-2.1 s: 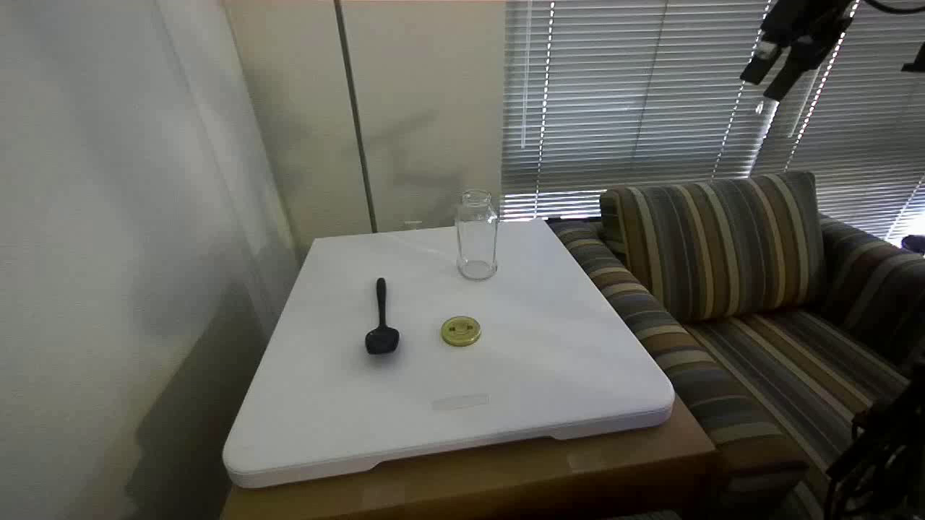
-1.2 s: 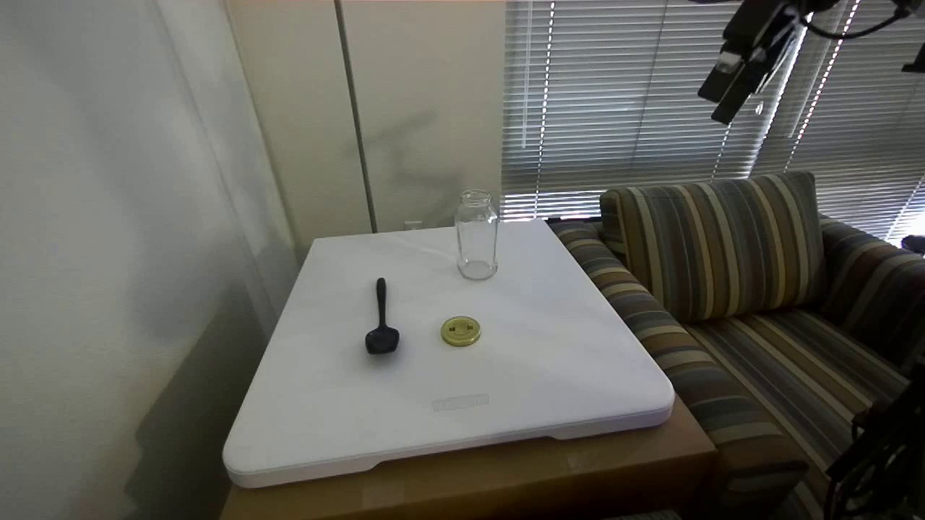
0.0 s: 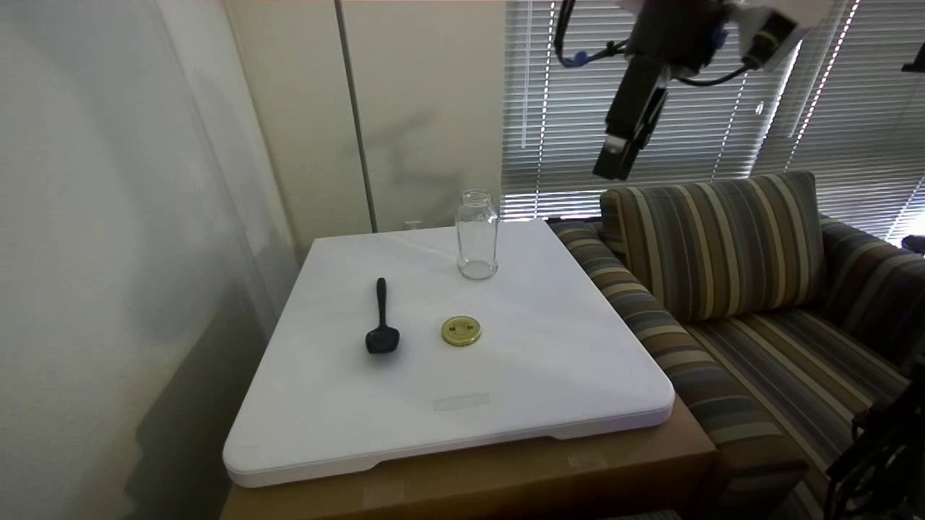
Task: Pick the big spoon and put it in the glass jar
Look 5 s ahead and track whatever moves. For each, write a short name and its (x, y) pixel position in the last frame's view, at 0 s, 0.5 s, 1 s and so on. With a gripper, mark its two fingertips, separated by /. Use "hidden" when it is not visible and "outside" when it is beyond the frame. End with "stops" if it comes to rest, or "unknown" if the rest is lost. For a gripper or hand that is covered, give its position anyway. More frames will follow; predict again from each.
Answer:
gripper: (617, 175)/(606, 175) (578, 193)/(563, 197) (549, 209)/(537, 215) (498, 230)/(480, 238) (458, 244)/(434, 256) (455, 250)/(426, 269) (415, 286)/(380, 312) (396, 324)/(364, 359) (394, 314)/(368, 353) (382, 327)/(362, 372) (387, 321)/(372, 366)

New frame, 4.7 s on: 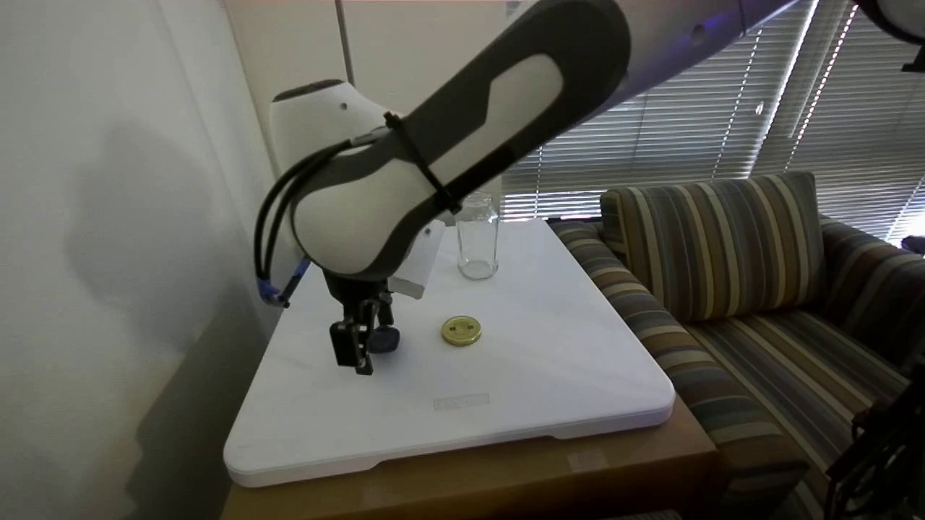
big black spoon: (382, 321) (382, 321) (382, 321) (382, 321) (382, 321) (381, 321) (381, 321) (378, 306) (372, 273) (366, 239) (353, 180)
gripper: (385, 324)/(366, 369) (386, 323)/(372, 370) (377, 332)/(367, 375) (378, 324)/(371, 354) (379, 317)/(373, 342) (379, 315)/(372, 349) (389, 324)/(382, 354) (388, 335)/(386, 343) (376, 320)/(375, 323) (377, 250)/(376, 252) (358, 180)/(357, 182)

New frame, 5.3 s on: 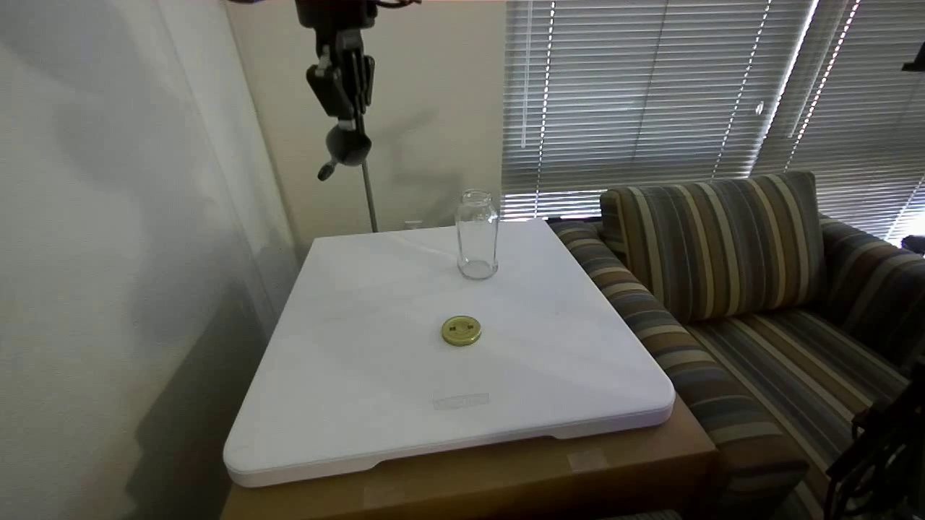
big black spoon: (344, 150) (382, 108) (388, 105) (394, 87) (421, 53) (457, 41) (464, 48) (482, 64) (497, 84) (486, 100) (473, 115)
gripper: (357, 146)/(355, 147) (394, 92)/(392, 93) (402, 88)/(400, 89) (403, 84)/(401, 84) (420, 25)/(417, 26) (459, 9)/(455, 9) (454, 10)/(450, 9) (477, 21)/(473, 20) (495, 36)/(491, 35) (480, 53)/(476, 51) (469, 78)/(466, 76)

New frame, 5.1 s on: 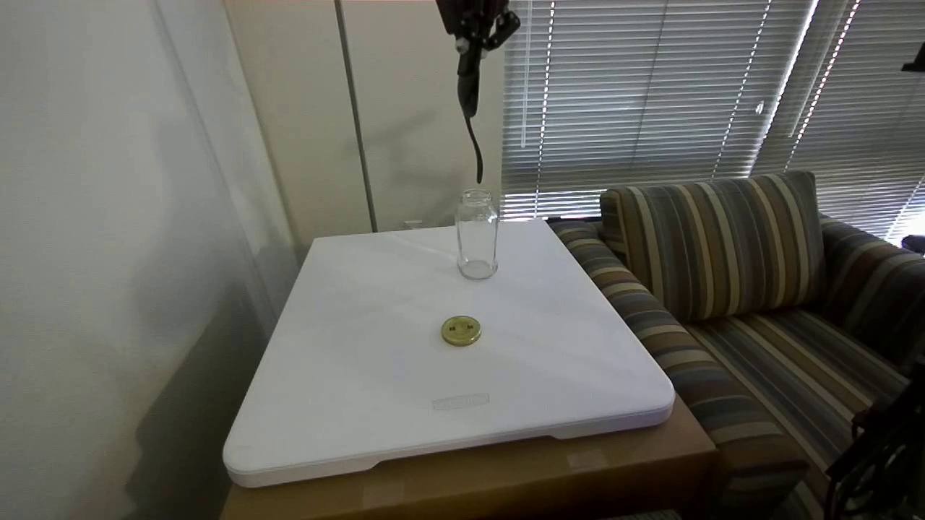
big black spoon: (471, 117) (470, 123) (468, 129) (472, 146) (476, 163) (480, 180) (483, 197) (485, 210) (486, 201) stops
clear glass jar: (477, 237) (477, 237) (477, 237) (478, 237) (480, 238) (482, 238) (488, 240) (494, 241) stops
gripper: (469, 79)/(466, 78) (469, 78)/(466, 76) (468, 85)/(465, 82) (468, 94)/(465, 93) (474, 114)/(471, 112) (478, 146)/(475, 144) (482, 172)/(479, 170) (483, 180)/(480, 178) (483, 170)/(480, 168) (490, 151)/(487, 149) (484, 167)/(482, 165)

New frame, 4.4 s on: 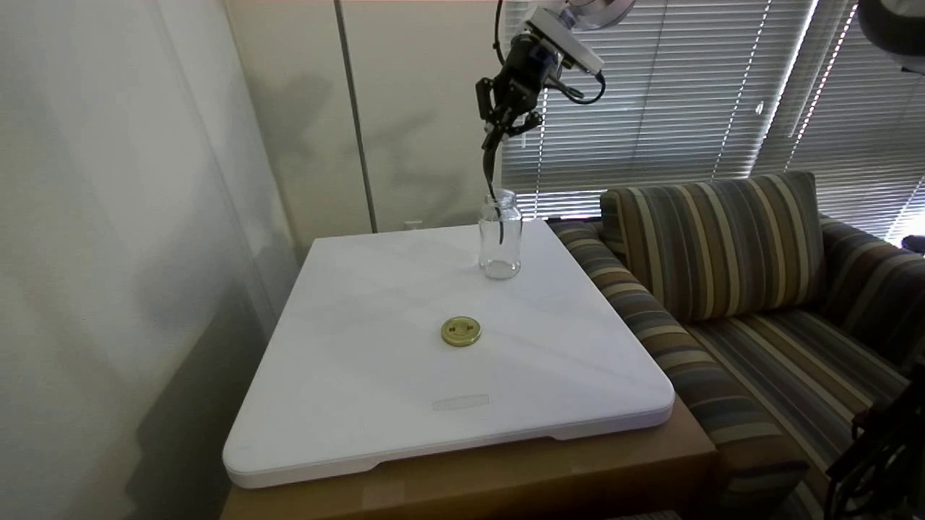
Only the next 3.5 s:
big black spoon: (491, 188) (490, 194) (488, 200) (489, 204) stops
gripper: (490, 153)/(488, 151) (485, 163)/(482, 161) (485, 168)/(483, 166) (486, 170)/(480, 165) (495, 166)/(468, 145) (515, 130)/(468, 110) (556, 62)/(496, 62) (589, 28)/(527, 44)

